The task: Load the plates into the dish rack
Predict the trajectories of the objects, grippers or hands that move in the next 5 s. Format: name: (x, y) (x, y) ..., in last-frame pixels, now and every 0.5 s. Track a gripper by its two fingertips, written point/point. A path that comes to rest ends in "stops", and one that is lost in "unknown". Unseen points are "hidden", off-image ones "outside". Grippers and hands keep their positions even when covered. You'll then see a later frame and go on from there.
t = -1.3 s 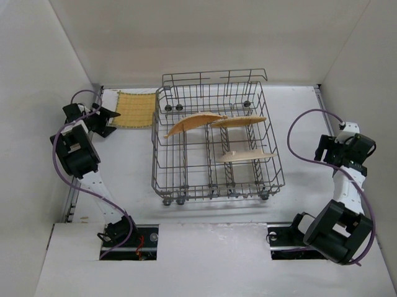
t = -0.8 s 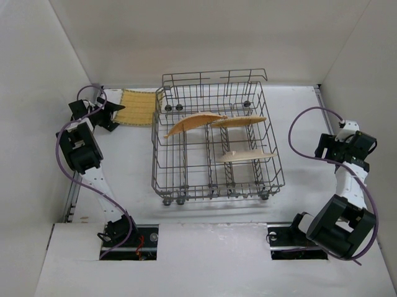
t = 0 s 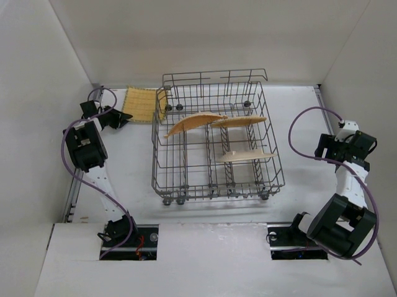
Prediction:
square yellow woven bamboo plate: (145, 105) (128, 107) (119, 101) (113, 88) (111, 75) (132, 67) (171, 81) (192, 100) (200, 118) (199, 125) (197, 125)
robot's left gripper: (132, 118)/(132, 117) (115, 116)/(116, 114) (104, 111)/(106, 109) (87, 100)/(89, 99) (85, 79)/(87, 79) (111, 69)/(114, 68) (153, 76)/(155, 78) (177, 97)/(179, 99) (183, 109)/(185, 112) (184, 117)/(185, 120) (179, 111)/(180, 114)

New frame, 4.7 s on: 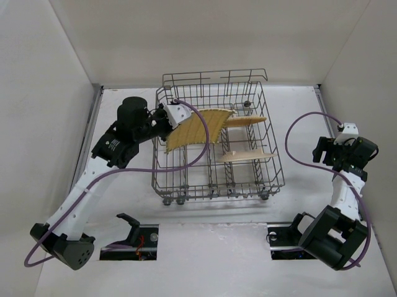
square yellow woven bamboo plate: (197, 128) (197, 123) (199, 126) (196, 126) (197, 126) (198, 131) (198, 133) (196, 137) stops
robot's left gripper: (181, 117)/(183, 120) (181, 112)/(182, 115) (182, 115)/(183, 117) (176, 114)/(177, 116) (177, 114)/(178, 116) (178, 118)/(179, 121) (179, 122)/(180, 125) (178, 127)/(179, 130) (171, 118)/(180, 134) (161, 98)/(180, 121) (104, 121)/(127, 121)

